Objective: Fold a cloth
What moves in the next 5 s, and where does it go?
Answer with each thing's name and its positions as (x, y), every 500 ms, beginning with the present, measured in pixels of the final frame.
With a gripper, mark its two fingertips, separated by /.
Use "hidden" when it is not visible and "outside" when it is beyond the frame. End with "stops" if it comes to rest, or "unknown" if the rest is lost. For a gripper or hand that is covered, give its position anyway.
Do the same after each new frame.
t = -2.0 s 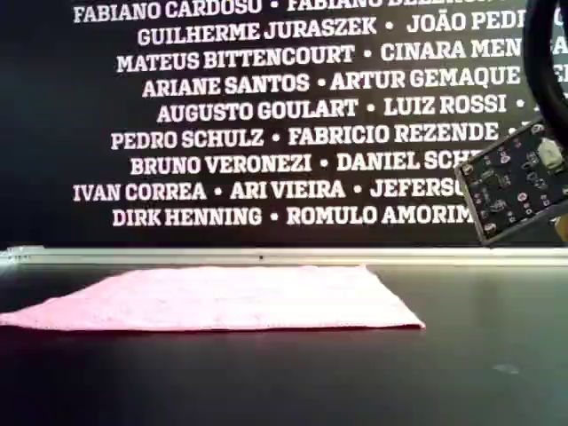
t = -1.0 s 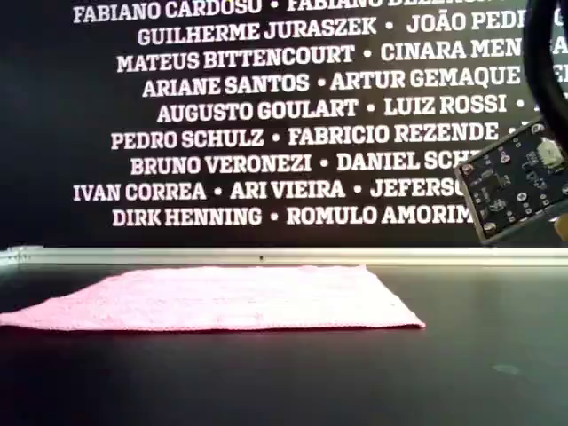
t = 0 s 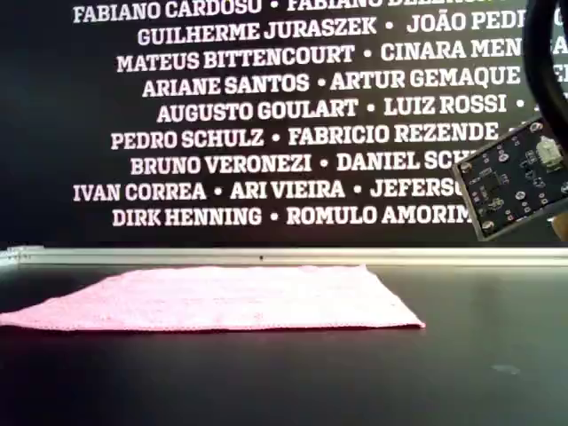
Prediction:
left gripper: outside outside outside outside outside (22, 329)/(59, 294) (34, 321)/(68, 292) stops
right gripper: outside outside outside (479, 275)/(465, 266) (445, 328)/(429, 291) (411, 330)/(395, 291) (386, 323)/(370, 286) (380, 320)/(365, 285) (375, 318)/(362, 290) (377, 320)/(369, 302) (385, 325)/(377, 309)

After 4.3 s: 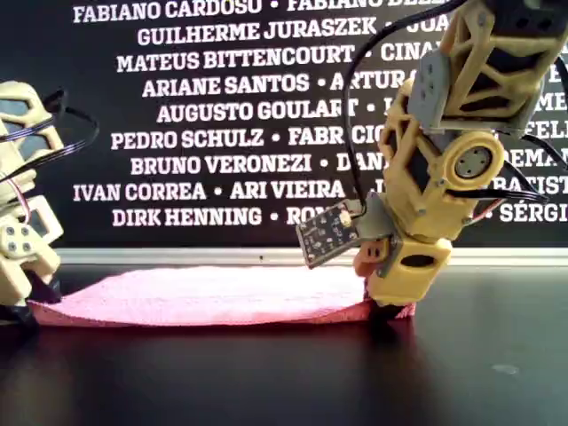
pink cloth: (228, 296) (230, 298) (232, 299) (233, 301) (229, 306) (226, 308) (226, 288) (226, 278) (230, 279) (234, 281) (236, 282)
left gripper: (35, 319)/(58, 300) (35, 317)/(54, 302) (36, 316)/(51, 305) (37, 315)/(48, 307) (18, 320)/(29, 313) (3, 323)/(15, 315) (75, 233)/(89, 227) (104, 254)/(115, 248) (115, 255)/(126, 248) (126, 256)/(138, 248) (133, 256)/(147, 244)
right gripper: (375, 318)/(366, 299) (382, 323)/(374, 306) (389, 328)/(382, 314) (397, 333)/(390, 321) (407, 339)/(399, 328) (410, 325)/(401, 319) (382, 248)/(375, 243) (357, 244)/(351, 240) (364, 244)/(358, 239) (372, 243)/(365, 238) (380, 243)/(372, 237)

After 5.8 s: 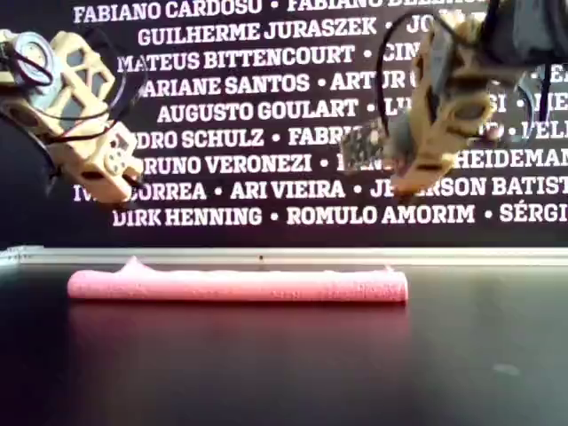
left gripper: (122, 210)/(144, 187) outside outside outside outside outside outside outside (0, 318)/(30, 270) (29, 311)/(55, 265) (65, 302)/(85, 258)
right gripper: (401, 204)/(394, 196) (439, 39)/(431, 35) outside outside (486, 173)/(474, 167) (486, 170)/(473, 163) (484, 173)/(470, 166) (493, 280)/(477, 272) (422, 314)/(410, 278) (400, 314)/(388, 274) (389, 306)/(378, 269)

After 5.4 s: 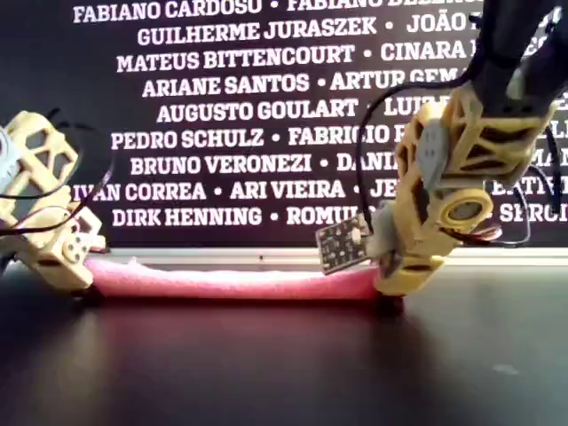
pink cloth: (238, 283) (238, 283) (239, 284) (240, 283) (238, 286) (231, 287) (223, 290) (222, 301) (220, 312) (220, 315) (220, 317)
left gripper: (94, 296)/(110, 253) (95, 296)/(111, 254) (95, 296)/(107, 266) (96, 293)/(104, 278) (88, 296)/(97, 283) (61, 300)/(67, 284) (33, 305)/(35, 286) (18, 318)/(22, 294) (3, 331)/(8, 302) (0, 335)/(31, 292) outside
right gripper: (380, 300)/(369, 264) (373, 301)/(363, 263) (370, 300)/(362, 273) (373, 292)/(367, 280) (378, 299)/(372, 288) (389, 290)/(382, 278) (402, 284)/(394, 270) (414, 308)/(404, 287) (427, 333)/(413, 304) (439, 308)/(425, 274) (452, 182)/(439, 168)

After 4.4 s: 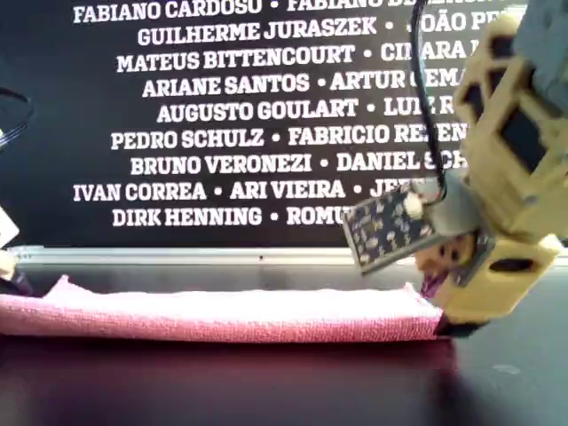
pink cloth: (220, 315) (220, 316) (220, 317) (220, 317) (220, 317) (220, 317) (220, 317) (222, 317) (225, 319) (224, 318) (204, 313)
right gripper: (437, 334)/(422, 296) (449, 207)/(436, 190) (463, 151)/(450, 143) (477, 144)/(464, 137) (471, 288)/(453, 242) (436, 341)/(413, 292) (421, 340)/(398, 297) (417, 337)/(398, 301) (421, 339)/(408, 313) (411, 330)/(402, 313) (344, 274)/(336, 264)

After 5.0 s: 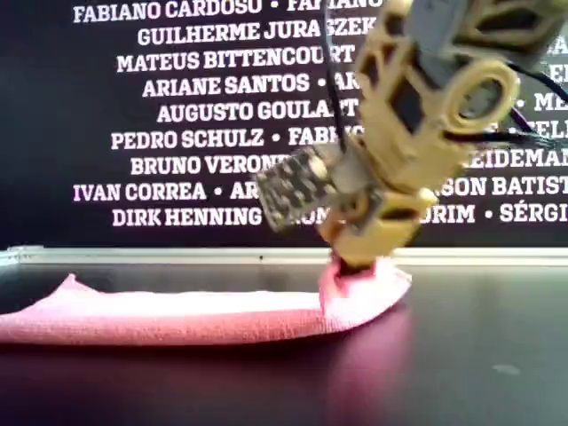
pink cloth: (204, 313) (186, 301) (129, 300) (109, 307) (105, 309) stops
right gripper: (344, 274)/(336, 264) (241, 233)/(233, 226) (80, 236)/(69, 230) (17, 300)/(12, 292) (4, 314)/(0, 304) (4, 297)/(0, 287) (15, 282)/(6, 274) (43, 243)/(33, 236) (185, 177)/(177, 170) (428, 73)/(419, 67) outside

